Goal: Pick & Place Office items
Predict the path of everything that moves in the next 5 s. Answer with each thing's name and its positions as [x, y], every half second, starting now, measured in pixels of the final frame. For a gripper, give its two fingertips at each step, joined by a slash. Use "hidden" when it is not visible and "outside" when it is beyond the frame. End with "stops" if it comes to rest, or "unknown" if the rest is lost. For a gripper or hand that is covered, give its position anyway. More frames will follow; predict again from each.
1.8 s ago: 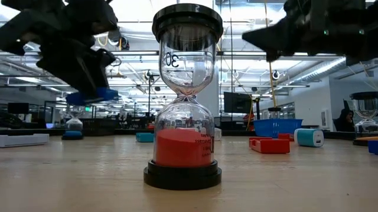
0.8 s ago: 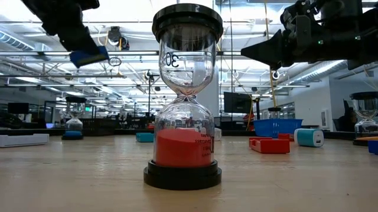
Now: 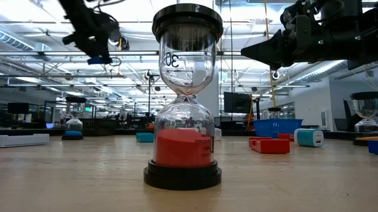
blue stapler: [99, 61] [105, 97] [107, 109] [112, 102] [105, 108] [99, 122] hidden hidden hidden hidden hidden
robot's left gripper: [103, 64]/[110, 63] [105, 100]/[113, 101] [106, 110]/[114, 112] [111, 103]/[119, 103] [101, 109]/[109, 111] [95, 122]/[104, 124] [94, 123]/[106, 126] [101, 105]/[113, 107] [127, 93]/[128, 93] [128, 85]/[128, 85] [119, 87]/[119, 87]

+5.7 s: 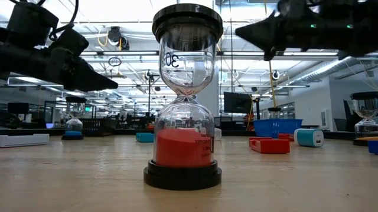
robot's right gripper: [235, 32]/[235, 32] [236, 57]/[236, 57] [281, 93]/[281, 93] [292, 103]/[298, 103] [298, 126]/[310, 126] [303, 143]/[311, 143] [319, 115]/[324, 119] outside outside outside outside

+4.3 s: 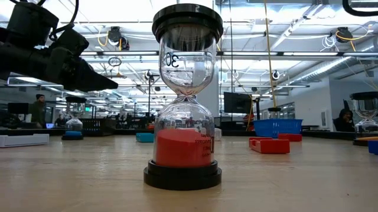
robot's left gripper: [118, 85]/[118, 85] [118, 85]/[118, 85] [118, 85]/[118, 85] [118, 85]/[118, 85] [119, 83]/[118, 83] [123, 75]/[122, 74] [122, 66]/[122, 64] [103, 82]/[102, 81] [81, 50]/[80, 47] [34, 58]/[32, 56] [25, 73]/[24, 71]
robot's right gripper: outside outside outside [314, 29]/[312, 30] [236, 5]/[236, 5] [220, 8]/[220, 8] [220, 7]/[220, 7] [224, 23]/[224, 23] [224, 20]/[224, 21] [224, 9]/[224, 10] [224, 9]/[224, 10]

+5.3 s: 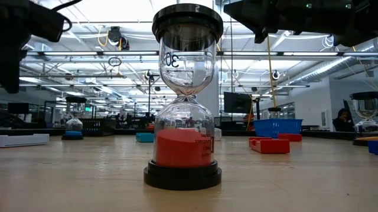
white stapler: [23, 140] [23, 140] [23, 140] [26, 133] [50, 95] [76, 64] [96, 77] [96, 95] [90, 104] [84, 109] [83, 116]
robot's left gripper: [12, 95]/[12, 91] [6, 104]/[10, 98] [15, 129]/[25, 130] [13, 143]/[21, 144] [21, 123]/[21, 124] [78, 65]/[84, 64] [104, 76]/[112, 76] [98, 96]/[107, 96] [89, 102]/[97, 103] [87, 106]/[95, 107] [87, 118]/[96, 119]

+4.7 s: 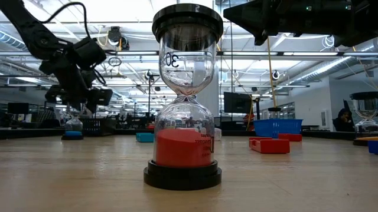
robot's left gripper: [87, 112]/[95, 113] [87, 118]/[95, 120] [81, 119]/[94, 122] [87, 109]/[99, 111] [108, 94]/[111, 95] [127, 80]/[127, 80] [127, 76]/[127, 76] [126, 74]/[126, 73] [124, 70]/[124, 70] [120, 66]/[119, 66] [108, 71]/[106, 69]
robot's right gripper: [224, 13]/[224, 14] [224, 13]/[224, 14] [224, 14]/[224, 15] [224, 14]/[224, 15] [224, 14]/[224, 15] [224, 15]/[223, 16] [223, 15]/[223, 16] [223, 15]/[223, 16] [223, 16]/[223, 16] [200, 30]/[200, 30] [199, 34]/[199, 34]

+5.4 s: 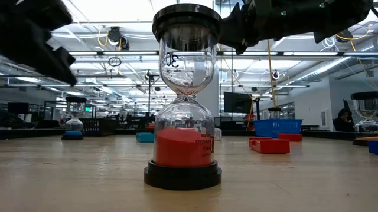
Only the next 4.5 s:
robot's left gripper: [74, 83]/[60, 76] [1, 92]/outside [37, 113]/[23, 112] [109, 83]/[109, 83] [128, 117]/[128, 117] [129, 119]/[128, 119] [129, 120]/[128, 120] stops
robot's right gripper: [199, 34]/[199, 34] [199, 34]/[199, 34] [199, 34]/[199, 34] [216, 53]/[216, 53] [236, 83]/[239, 84] [219, 100]/[226, 100] [223, 127]/[216, 117] [211, 132]/[205, 123] [208, 132]/[205, 126] [201, 133]/[199, 127]

